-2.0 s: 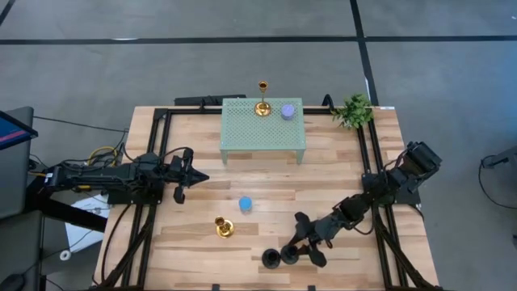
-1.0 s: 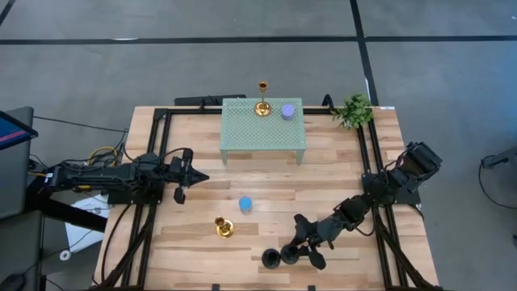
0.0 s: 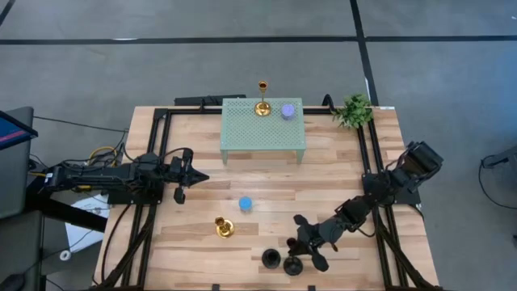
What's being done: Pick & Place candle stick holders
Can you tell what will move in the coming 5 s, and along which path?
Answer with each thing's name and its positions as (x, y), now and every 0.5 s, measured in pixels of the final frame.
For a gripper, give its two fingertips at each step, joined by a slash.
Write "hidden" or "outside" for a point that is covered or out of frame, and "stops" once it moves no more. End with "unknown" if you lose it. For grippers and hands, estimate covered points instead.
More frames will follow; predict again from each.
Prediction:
black candlestick holder: (292, 257) (299, 225) (294, 210) (287, 195) (271, 180) (259, 175) (253, 173) stops
robot's left gripper: (209, 177)/(209, 178) (209, 177)/(209, 177) (209, 175)/(209, 175) (211, 169)/(211, 170) (222, 160)/(223, 168) (241, 165)/(241, 175) (245, 170)/(244, 180) (248, 170)/(247, 180) (257, 171)/(256, 179) (256, 170)/(256, 173) (256, 170)/(256, 171)
robot's right gripper: (288, 253)/(288, 253) (295, 221)/(295, 221) (290, 207)/(290, 207) (285, 190)/(285, 190) (271, 174)/(271, 174) (255, 173)/(255, 173) (250, 170)/(250, 170) stops

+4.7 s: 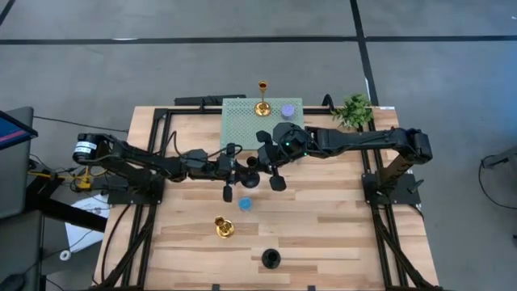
black candlestick holder: (250, 173) (250, 169) (242, 152) (230, 124) (234, 106) stops
robot's left gripper: (256, 171)/(256, 172) (256, 169)/(256, 169) (248, 151)/(248, 152) (231, 121)/(231, 122) (240, 107)/(240, 108) (243, 105)/(243, 105) (242, 104)/(243, 107) (233, 102)/(235, 107) (216, 155)/(214, 158) (216, 180)/(216, 180) (219, 195)/(219, 195)
robot's right gripper: (248, 172)/(248, 172) (252, 171)/(251, 167) (267, 168)/(266, 163) (280, 167)/(280, 164) (286, 174)/(286, 171) (288, 181)/(288, 177) (287, 180)/(287, 177) (287, 180)/(287, 177) (287, 181)/(287, 177) (290, 199)/(289, 196) (284, 229)/(283, 226)

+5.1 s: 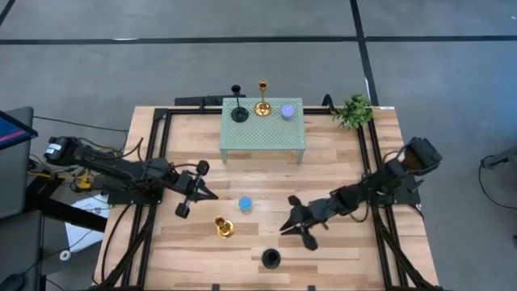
black candlestick holder: (271, 259) (271, 259) (271, 259) (271, 259) (271, 259) (271, 259) (273, 261) (269, 227) (254, 195) (246, 185) (244, 183)
robot's left gripper: (218, 198)/(218, 198) (217, 200)/(217, 201) (217, 200)/(217, 200) (217, 200)/(217, 200) (217, 200)/(217, 200) (217, 200)/(217, 200) (217, 200)/(217, 200) (221, 195)/(220, 197) (231, 181)/(230, 190) (245, 178)/(245, 188) (247, 179)/(246, 185)
robot's right gripper: (281, 234)/(280, 231) (276, 258)/(273, 250) (275, 261)/(271, 250) (274, 260)/(271, 250) (272, 263)/(268, 253) (269, 266)/(266, 259) (267, 261)/(267, 260) (266, 229)/(266, 229) (250, 191)/(250, 191) (239, 182)/(239, 182) (238, 182)/(238, 182)

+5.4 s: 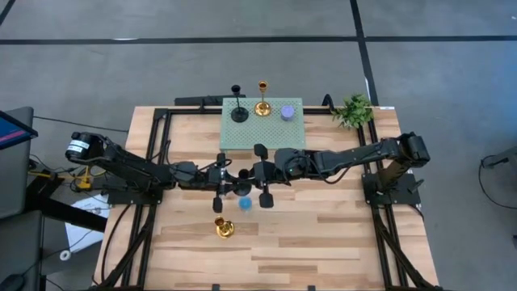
black candlestick holder: (242, 183) (243, 177) (241, 164) (237, 145) (233, 134) (234, 129) stops
robot's left gripper: (247, 181)/(247, 183) (247, 177)/(247, 178) (244, 165)/(244, 166) (240, 142)/(240, 143) (236, 134)/(236, 134) (237, 131)/(237, 132) (239, 130)/(239, 130) (238, 129)/(240, 132) (226, 138)/(227, 142) (219, 175)/(218, 177) (220, 173)/(220, 173)
robot's right gripper: (238, 182)/(238, 182) (241, 182)/(241, 179) (256, 187)/(256, 184) (265, 193)/(265, 191) (280, 196)/(280, 195) (282, 195)/(282, 193) (282, 195)/(282, 193) (282, 195)/(281, 193) (282, 197)/(282, 195) (284, 203)/(284, 202) (284, 202)/(284, 201)

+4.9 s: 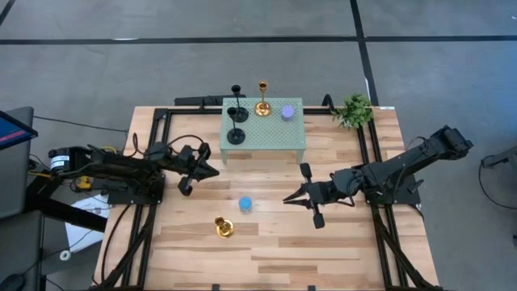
gold candlestick holder: (224, 227) (224, 227) (224, 227) (224, 227) (224, 227) (224, 227) (224, 227) (224, 226) (225, 224) (232, 223) (240, 213)
robot's left gripper: (220, 173)/(219, 173) (212, 183)/(211, 183) (209, 201)/(209, 201) (210, 222)/(210, 222) (214, 219)/(214, 221) (221, 220)/(218, 229) (226, 219)/(223, 228) (226, 222)/(225, 226) (226, 222)/(226, 223) (234, 224)/(234, 224) (242, 209)/(241, 210)
robot's right gripper: (284, 202)/(284, 201) (284, 203)/(284, 202) (284, 202)/(284, 202) (284, 204)/(284, 203) (284, 203)/(284, 203) (284, 203)/(284, 202) (284, 203)/(284, 202) (284, 203)/(284, 202) (285, 206)/(285, 205) (284, 205)/(284, 204) (261, 204)/(261, 202)

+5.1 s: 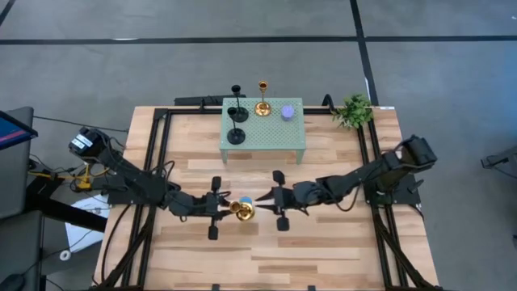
gold candlestick holder: (242, 210) (244, 206) (244, 205) (244, 203) (244, 197) (250, 170) (256, 144) (259, 129) stops
robot's left gripper: (243, 208)/(243, 209) (245, 203)/(245, 204) (246, 202)/(246, 203) (246, 200)/(246, 203) (243, 200)/(243, 206) (231, 204)/(231, 210) stops
robot's right gripper: (257, 205)/(257, 201) (244, 211)/(244, 203) (242, 207)/(242, 203) (242, 204)/(242, 203) (242, 198)/(242, 198) (247, 170)/(247, 170) (254, 144)/(254, 144) (259, 125)/(259, 125) (259, 127)/(259, 127) (258, 131)/(261, 126) (275, 155)/(276, 150)

